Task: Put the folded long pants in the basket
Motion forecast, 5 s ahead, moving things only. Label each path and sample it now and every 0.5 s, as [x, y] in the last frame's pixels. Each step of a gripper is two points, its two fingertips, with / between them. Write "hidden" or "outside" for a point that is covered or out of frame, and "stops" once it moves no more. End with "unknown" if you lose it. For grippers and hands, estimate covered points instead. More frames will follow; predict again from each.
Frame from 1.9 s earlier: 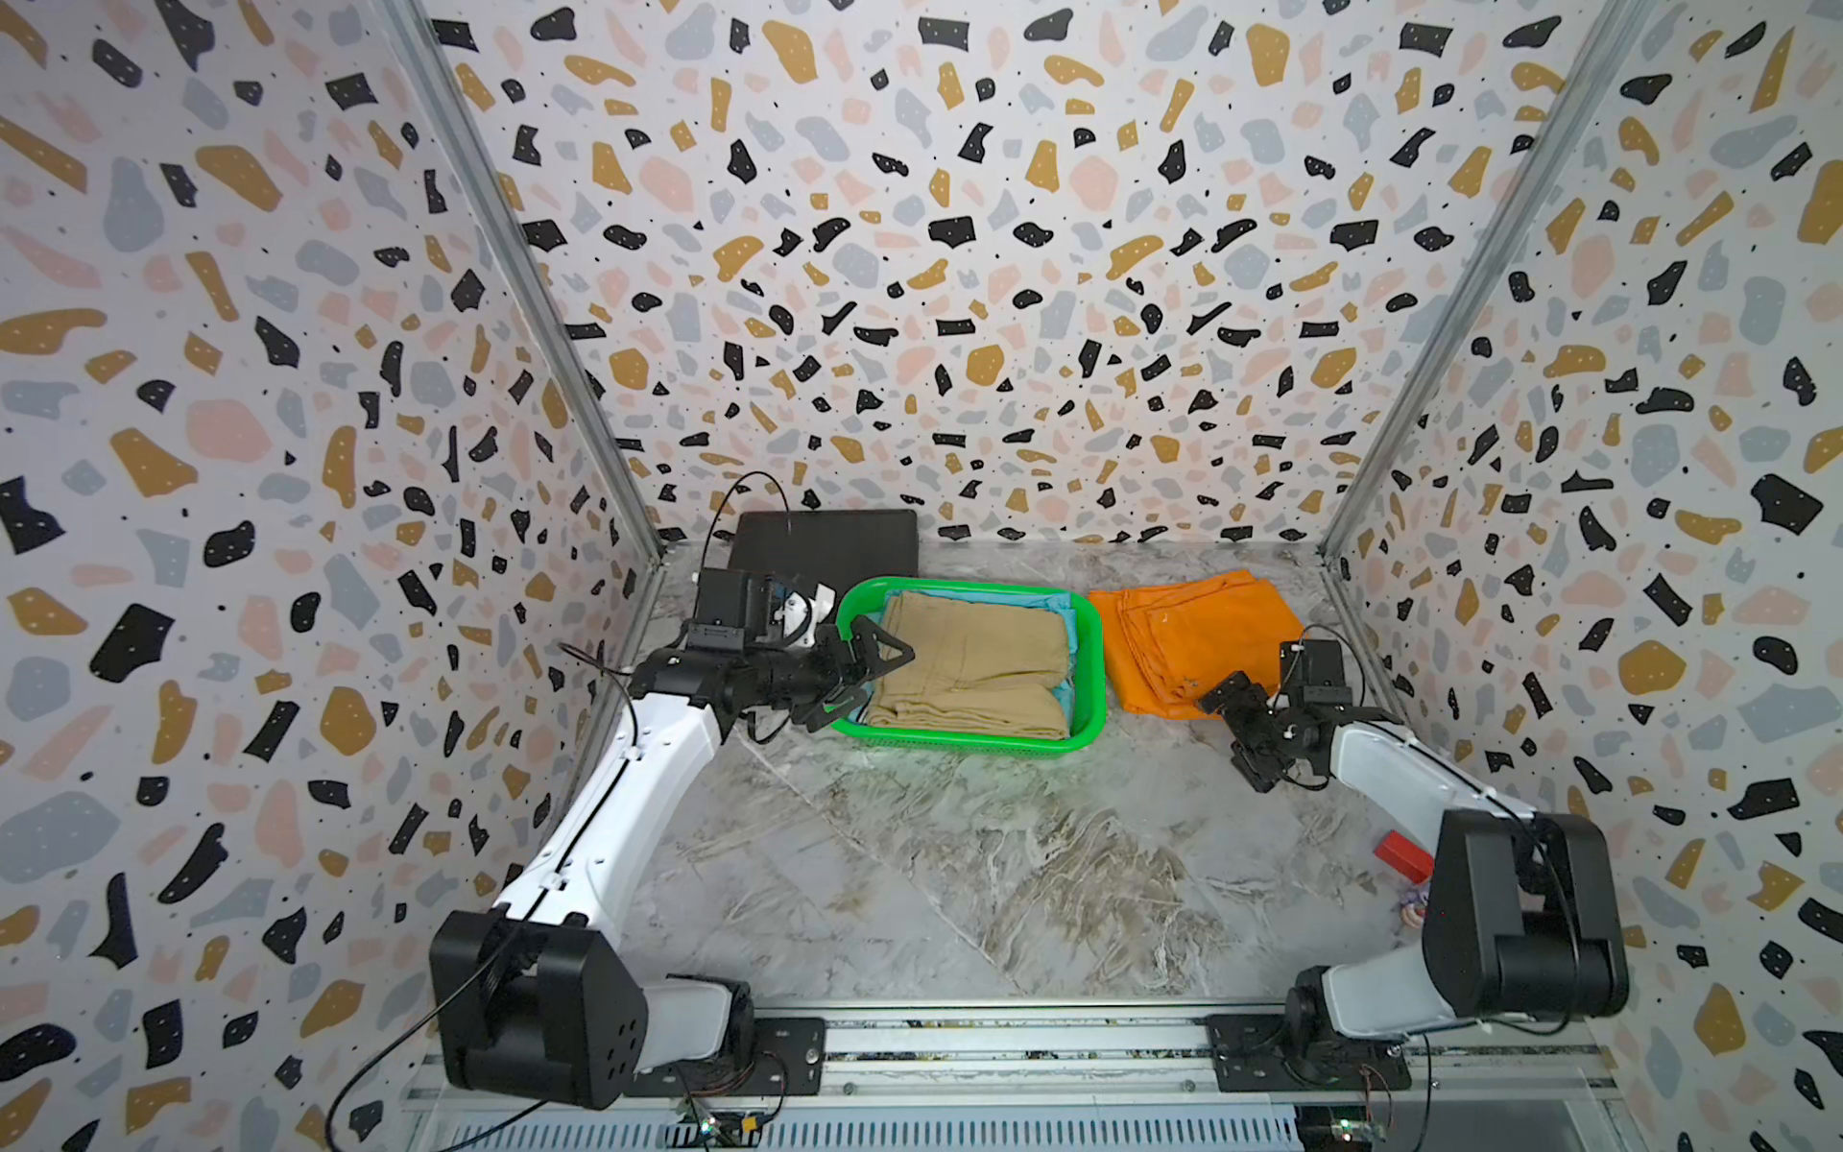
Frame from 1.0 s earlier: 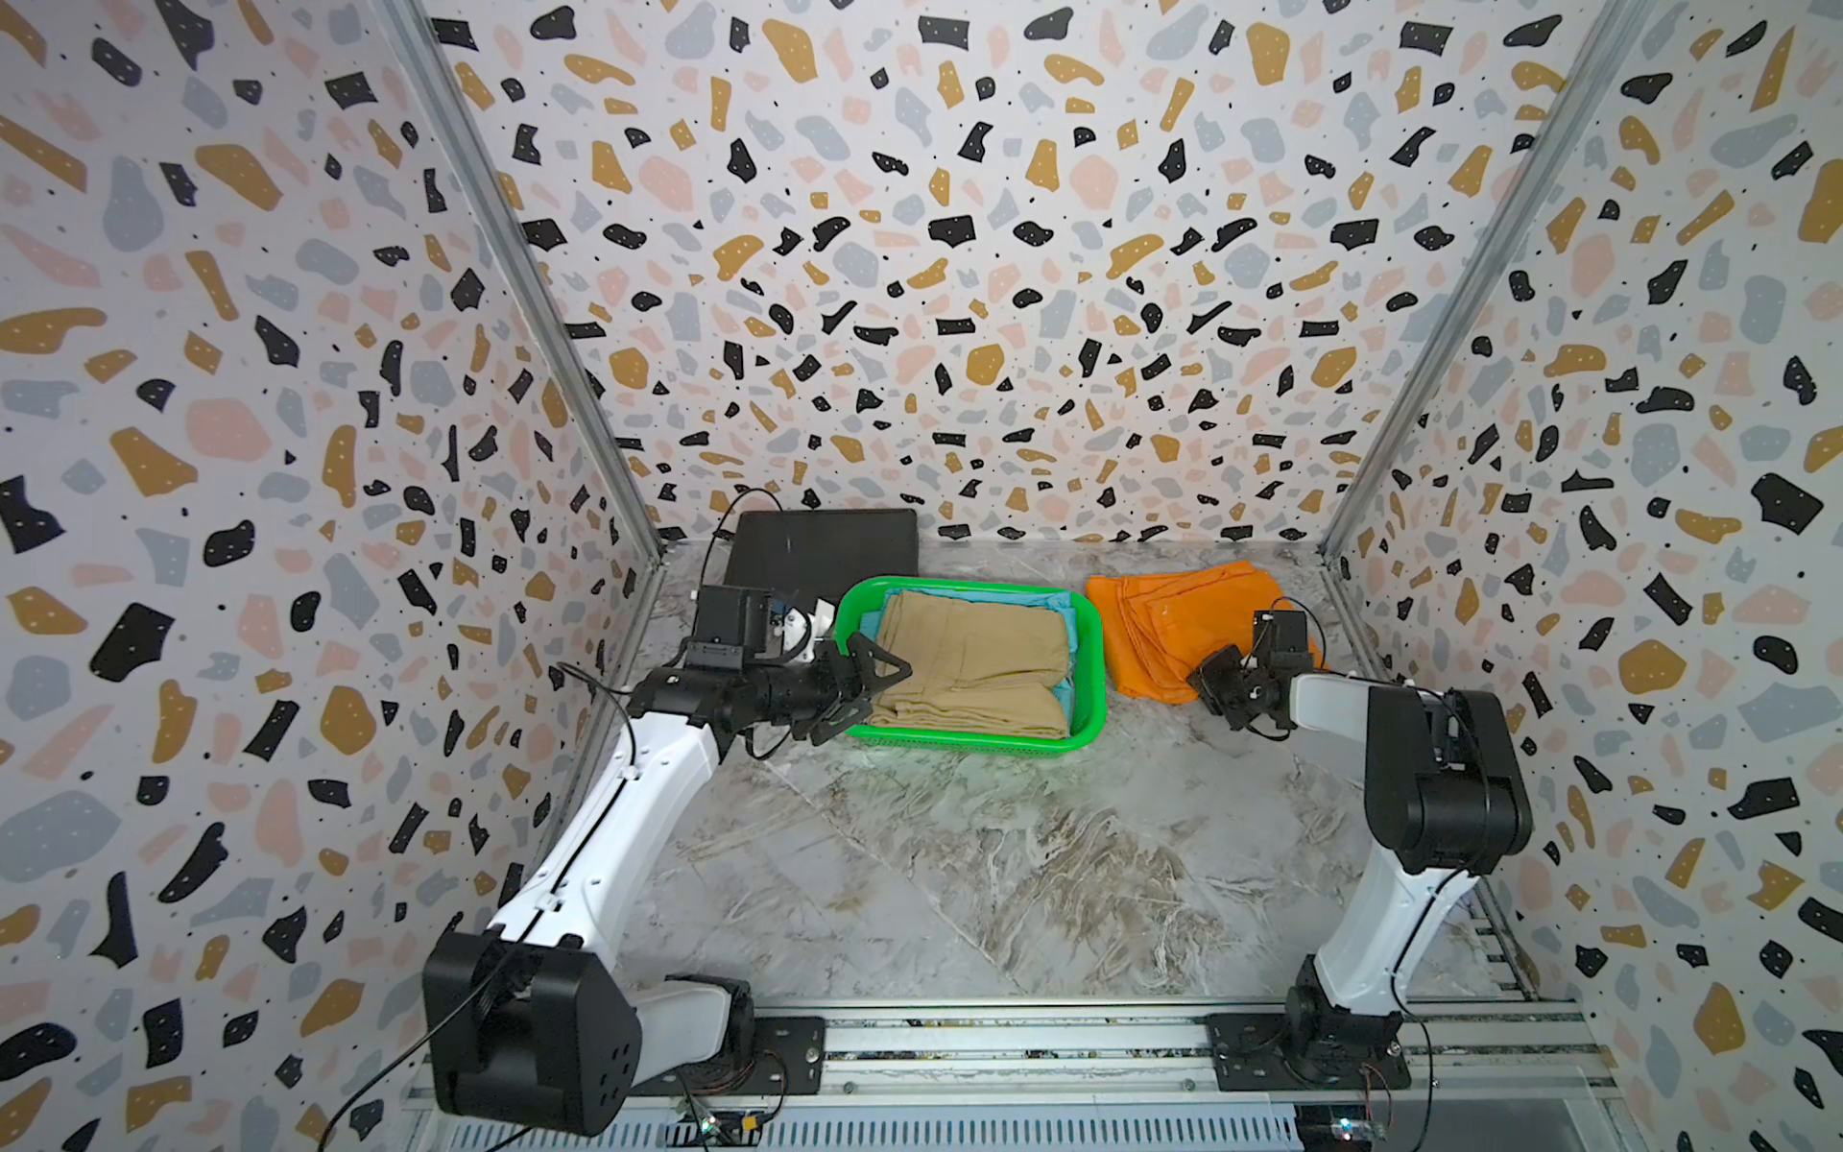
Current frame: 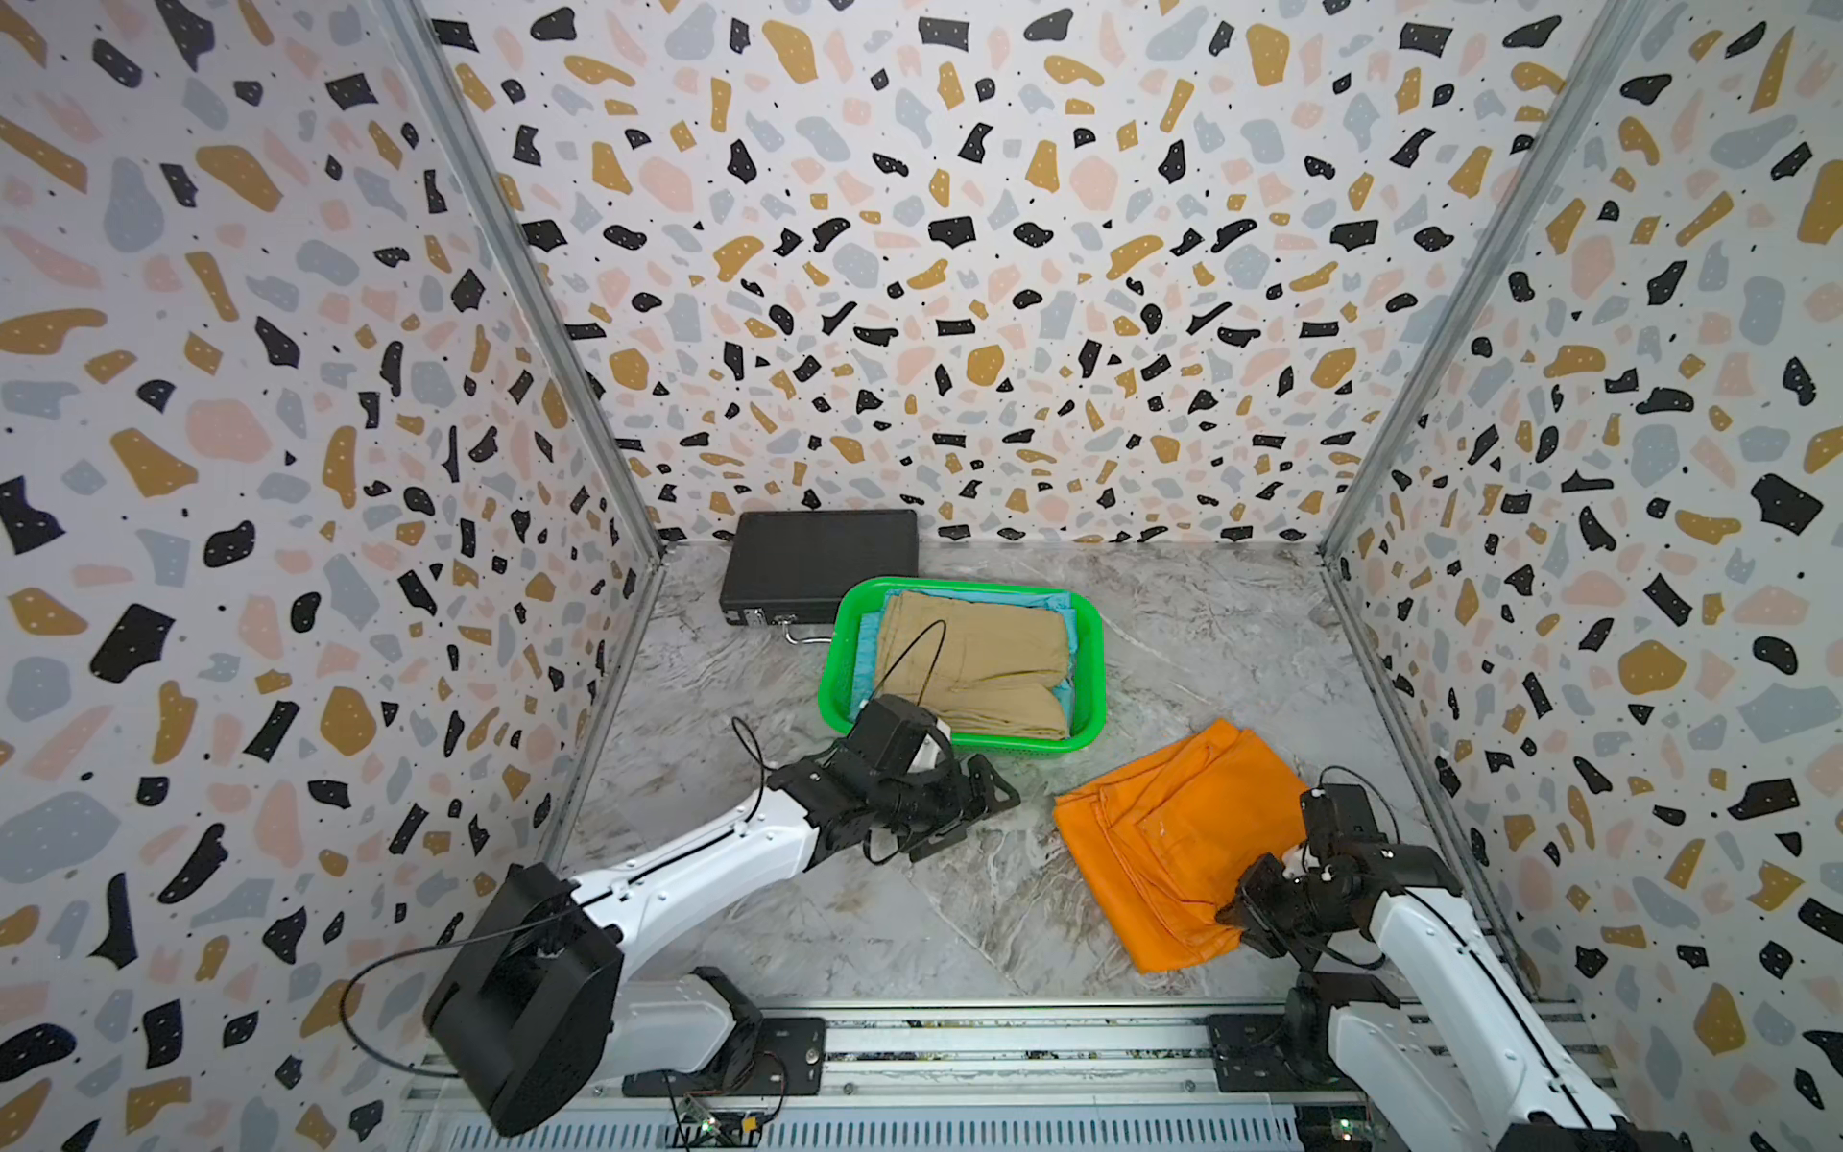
folded orange pants: [1184, 841] [1181, 841] [1183, 841] [1171, 845] [1149, 852] [1065, 868] [1031, 873] [1026, 863] [1027, 803] [999, 687] [975, 641]
left gripper: [1019, 798]/[971, 832] [1040, 818]/[988, 850] [1080, 833]/[1032, 864] [1072, 839]/[1042, 865] [1031, 841]/[1028, 858] [951, 843]/[946, 860] [921, 842]/[915, 861] [917, 829]/[913, 848] [916, 776]/[911, 791] [901, 651]/[894, 664] [891, 599]/[882, 611]
right gripper: [1221, 913]/[1241, 933] [1196, 880]/[1236, 933] [1184, 864]/[1220, 921] [1183, 824]/[1218, 875] [1187, 766]/[1227, 806] [1169, 796]/[1214, 834] [1123, 812]/[1163, 840] [1116, 823]/[1135, 838] [1131, 777]/[1139, 788] [1100, 667]/[1109, 679] [1064, 630]/[1075, 642]

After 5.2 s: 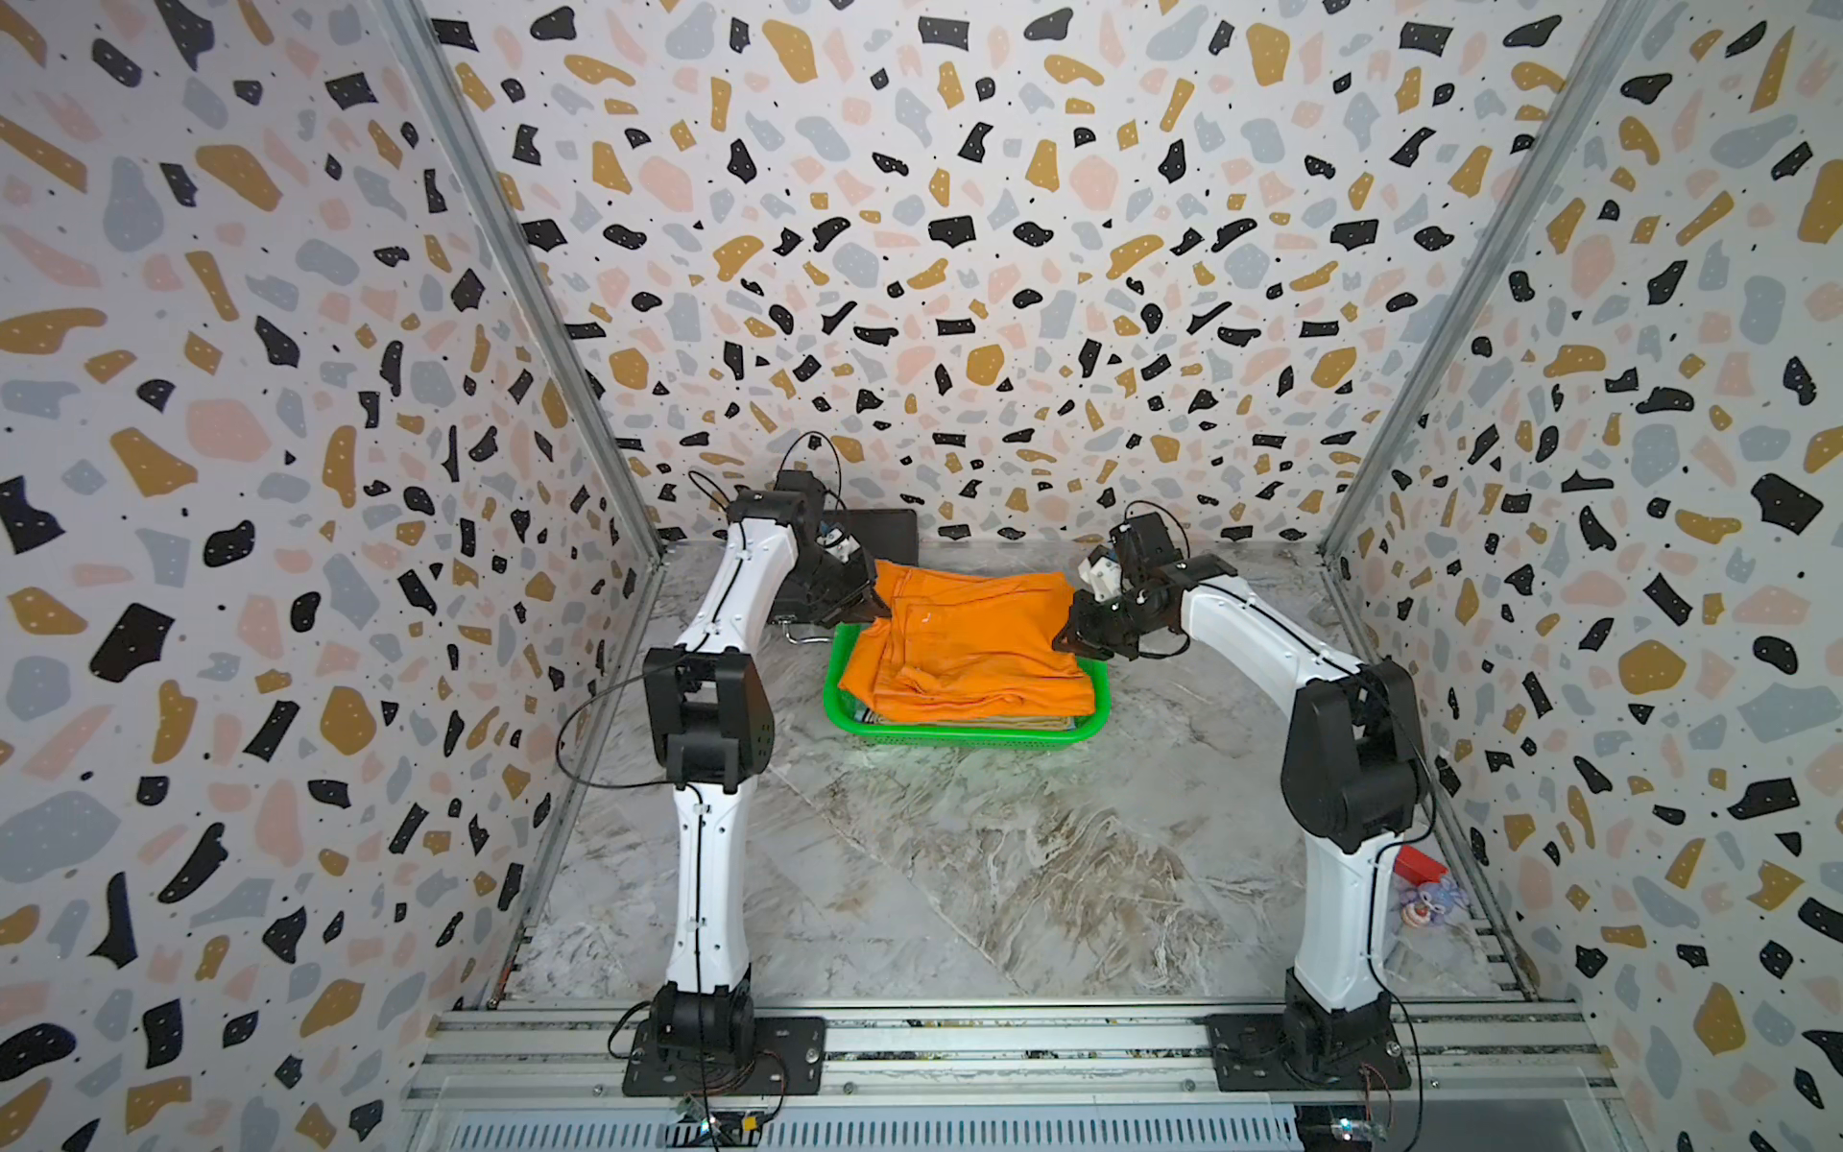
left gripper: [890, 605]/[881, 616] [901, 576]/[861, 611] [940, 619]/[904, 649] [945, 669]/[920, 696] [920, 622]/[894, 649] [898, 569]/[872, 596] [895, 567]/[878, 592] [813, 523]/[812, 552] [719, 658]/[769, 663] [716, 706]/[780, 706] [734, 741]/[797, 741]
right gripper: [1054, 639]/[1065, 651] [1057, 628]/[1080, 642] [1009, 635]/[1039, 652] [997, 689]/[1024, 702] [1027, 665]/[1050, 677] [1052, 626]/[1072, 638] [1061, 602]/[1077, 622] [1177, 573]/[1186, 607] [1216, 700]/[1268, 706] [1237, 726]/[1300, 726] [1230, 733]/[1294, 733]

